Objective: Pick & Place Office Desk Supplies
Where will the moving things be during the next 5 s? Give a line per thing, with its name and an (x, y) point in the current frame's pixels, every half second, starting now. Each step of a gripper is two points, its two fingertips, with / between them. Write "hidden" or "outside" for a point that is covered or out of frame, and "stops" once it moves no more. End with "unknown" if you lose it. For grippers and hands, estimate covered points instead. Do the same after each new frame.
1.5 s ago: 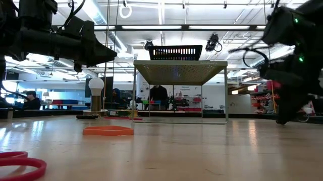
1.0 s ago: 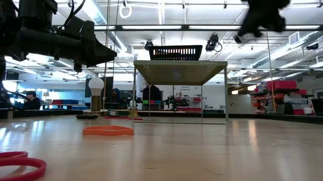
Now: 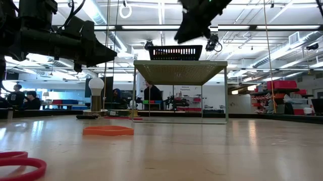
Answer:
red rubber band: hidden hidden hidden hidden hidden hidden (302, 123) (311, 125) (318, 130) (319, 130) (317, 126)
robot's right gripper: (174, 40)/(178, 44) (213, 24)/(213, 26) (299, 85)/(299, 85) outside outside outside (285, 111)/(285, 111) (311, 122)/(310, 122) (322, 125)/(315, 123) outside/(319, 134) (314, 116)/(314, 116)

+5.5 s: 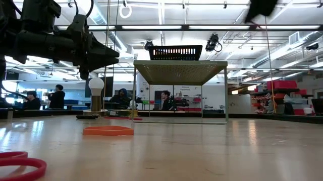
red rubber band: (261, 30) (203, 20) hidden hidden hidden hidden hidden hidden hidden hidden hidden
robot's left gripper: (118, 60)/(119, 55) (118, 60)/(119, 55) (118, 61)/(119, 55) (118, 61)/(119, 55) (118, 61)/(119, 55) (118, 60)/(119, 54) (119, 59)/(119, 53) (118, 60)/(119, 54) (119, 60)/(119, 53) (127, 49)/(127, 43) (120, 42)/(118, 35)
robot's right gripper: (247, 25)/(247, 25) (200, 2)/(200, 2) (189, 45)/(190, 45) (188, 62)/(190, 62) (201, 52)/(203, 52) (215, 61)/(215, 61) (216, 76)/(216, 76) (207, 76)/(208, 77) (203, 74)/(204, 74) (222, 60)/(222, 60) (272, 66)/(272, 66)

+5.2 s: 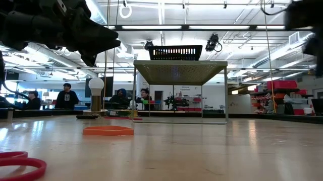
yellow Crayola crayon box: hidden hidden hidden (315, 130) (306, 129) (297, 128) (297, 128) (297, 128) (296, 128) (289, 119) (277, 107)
robot's left gripper: (120, 43)/(118, 35) (120, 45)/(118, 37) (120, 45)/(118, 37) (120, 45)/(118, 38) (120, 45)/(118, 38) (120, 47)/(118, 40) (119, 50)/(117, 44) (119, 51)/(117, 45) (118, 53)/(117, 47) (118, 53)/(117, 46) (136, 40)/(133, 34)
robot's right gripper: (317, 74)/(316, 75) outside outside outside outside outside outside outside/(307, 98) outside/(303, 116) (302, 118)/(300, 117) (276, 85)/(276, 85)

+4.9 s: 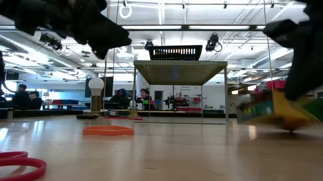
yellow Crayola crayon box: (283, 111) (253, 90) (236, 80) (223, 77) (192, 73) (109, 54) (91, 80) (98, 95) (97, 97) stops
robot's left gripper: (130, 41)/(127, 34) (175, 34)/(172, 30) (200, 60)/(195, 65) (206, 54)/(205, 59) (190, 52)/(188, 54) (118, 36)/(114, 31) (109, 65)/(107, 63) (108, 83)/(106, 81) (115, 71)/(110, 63) (110, 80)/(102, 73) (113, 75)/(106, 68)
robot's right gripper: (286, 98)/(286, 98) (247, 66)/(247, 66) (232, 56)/(232, 56) (224, 47)/(224, 47) (228, 39)/(224, 40) (263, 54)/(262, 55) (252, 66)/(252, 66) stops

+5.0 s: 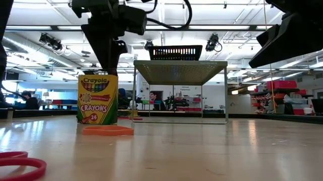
yellow Crayola crayon box: (98, 98) (99, 98) (99, 98) (94, 95) (109, 49) (136, 32) (148, 44) (153, 47) stops
robot's left gripper: (113, 75)/(106, 68) (110, 76)/(102, 70) (115, 84)/(105, 80) (107, 86)/(101, 84) (116, 35)/(114, 32) (135, 23)/(136, 23) (153, 40)/(154, 39) (155, 42)/(156, 41) stops
robot's right gripper: (252, 65)/(252, 65) (252, 65)/(252, 65) (252, 65)/(251, 65) (252, 65)/(252, 65) (252, 65)/(251, 65) (247, 67)/(247, 67) (246, 66)/(246, 66) (203, 24)/(203, 24) (177, 42)/(178, 43) (161, 42)/(162, 43) (159, 44)/(160, 44)

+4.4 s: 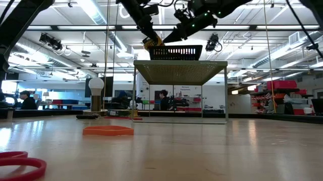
robot's left gripper: (157, 41)/(157, 41) (157, 41)/(157, 40) (155, 39)/(157, 40) (153, 41)/(153, 40) (157, 44)/(156, 44) (156, 45)/(156, 45) (159, 51)/(159, 50) (161, 54)/(160, 54) (161, 54)/(161, 53) (161, 54)/(160, 53) (155, 46)/(154, 46)
robot's right gripper: (163, 41)/(165, 41) (159, 44)/(160, 44) (162, 46)/(162, 47) (162, 50)/(162, 51) (164, 47)/(165, 49) (164, 47)/(165, 49) (172, 49)/(173, 51) (173, 54)/(174, 56) (171, 54)/(171, 55) (171, 55)/(172, 56) (174, 52)/(175, 52)

